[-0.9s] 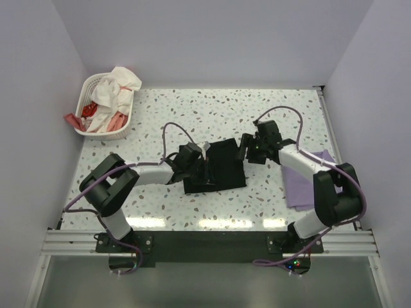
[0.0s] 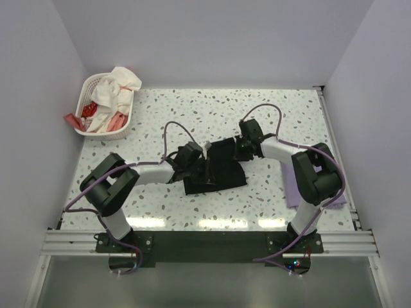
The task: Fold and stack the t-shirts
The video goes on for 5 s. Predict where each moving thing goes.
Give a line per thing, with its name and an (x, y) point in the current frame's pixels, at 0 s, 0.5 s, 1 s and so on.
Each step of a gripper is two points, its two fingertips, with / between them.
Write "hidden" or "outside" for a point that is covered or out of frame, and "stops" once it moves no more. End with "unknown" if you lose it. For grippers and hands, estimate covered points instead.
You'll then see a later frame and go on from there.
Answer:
folded black t-shirt: (216, 167) (225, 159) (251, 142) (279, 134) (295, 143) (307, 149) (309, 147) (311, 147) (310, 154) (310, 161) (311, 175)
robot's left gripper: (215, 182)/(216, 182) (210, 171)/(211, 171) (211, 167)/(211, 167) (211, 165)/(212, 165) (212, 165)/(213, 165) (214, 165)/(215, 165) (214, 165)/(215, 165) (214, 165)/(215, 165) (214, 166)/(215, 166) (215, 172)/(215, 172) (215, 173)/(216, 173)
robot's right gripper: (234, 160)/(234, 160) (246, 158)/(246, 158) (277, 133)/(277, 133) (305, 136)/(305, 136) (330, 145)/(330, 145) (332, 145)/(332, 145) (334, 136)/(334, 136) (336, 133)/(336, 133) (336, 135)/(336, 135) (329, 159)/(331, 165) (315, 156)/(331, 176)

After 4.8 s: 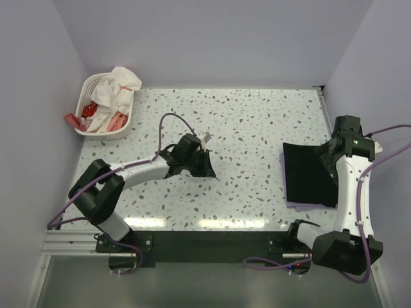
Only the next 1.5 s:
robot's left gripper: (215, 175)/(215, 175) (214, 167)/(216, 167) (190, 156)/(192, 156) (179, 164)/(182, 164)
robot's right gripper: (322, 159)/(336, 181) (298, 152)/(314, 171) (235, 162)/(255, 168) (219, 164)/(239, 165)

